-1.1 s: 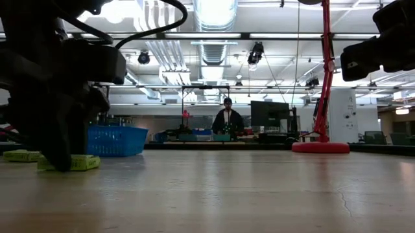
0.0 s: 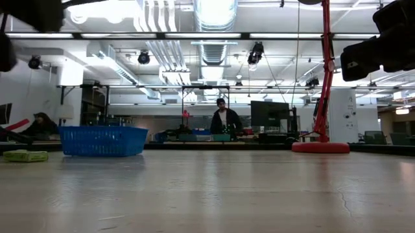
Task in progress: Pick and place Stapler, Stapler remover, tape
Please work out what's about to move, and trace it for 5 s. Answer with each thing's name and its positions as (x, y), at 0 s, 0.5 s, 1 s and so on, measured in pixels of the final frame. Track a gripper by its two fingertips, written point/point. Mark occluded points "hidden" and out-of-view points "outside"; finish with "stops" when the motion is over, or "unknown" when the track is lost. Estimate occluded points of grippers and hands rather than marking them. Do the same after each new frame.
small green box: (26, 156) (26, 156) (26, 156) (26, 156) (26, 156) (26, 156) (29, 156) (40, 152) (30, 134) (20, 116) hidden
robot's left gripper: outside outside outside outside (54, 100)/(36, 109) (40, 140)/(17, 148) (39, 152)/(17, 161) (43, 154)/(37, 157) (61, 131)/(60, 131) (52, 121)/(52, 121) outside

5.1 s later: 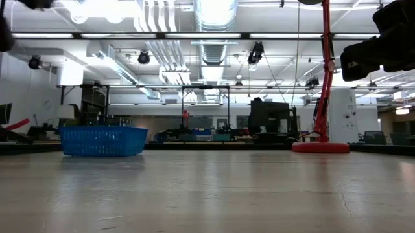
robot's left gripper: outside outside (106, 65)/(100, 60) (156, 46)/(156, 46) (131, 46)/(130, 45) (111, 53)/(110, 51) (100, 30)/(98, 29) (100, 55)/(99, 53) stops
robot's right gripper: (347, 51)/(346, 51) (347, 51)/(346, 51) (347, 51)/(346, 51) (346, 51)/(346, 51) (346, 51)/(346, 51) (346, 45)/(346, 45) (348, 43)/(348, 43) (350, 60)/(350, 60) stops

